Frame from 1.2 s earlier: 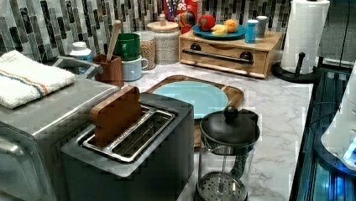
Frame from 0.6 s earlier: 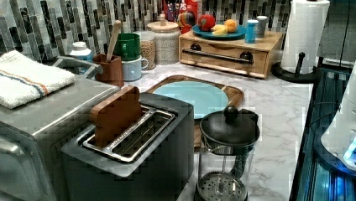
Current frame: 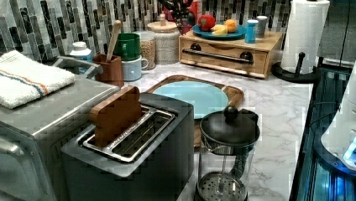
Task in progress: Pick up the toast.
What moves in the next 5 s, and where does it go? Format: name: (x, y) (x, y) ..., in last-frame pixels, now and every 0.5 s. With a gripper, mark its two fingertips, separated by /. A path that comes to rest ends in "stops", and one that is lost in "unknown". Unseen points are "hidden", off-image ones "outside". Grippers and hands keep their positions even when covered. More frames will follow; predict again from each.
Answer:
black gripper with blue fingers: (182, 34)/(185, 34) (180, 40)/(183, 40) (167, 37)/(171, 36) (141, 33)/(158, 34) (113, 44)/(151, 45) (103, 64)/(145, 64) (96, 82)/(133, 84) (93, 95)/(120, 99) (99, 96)/(114, 98) (105, 96)/(113, 98) (112, 91)/(120, 93)

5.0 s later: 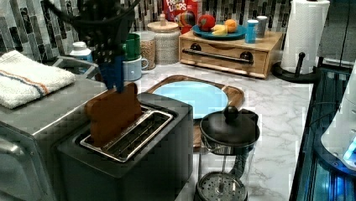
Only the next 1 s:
brown toast slice: (114, 117) (119, 123) (120, 124)
black gripper with blue fingers: (112, 91)/(120, 93) (118, 68)/(124, 68) (103, 36)/(109, 36)

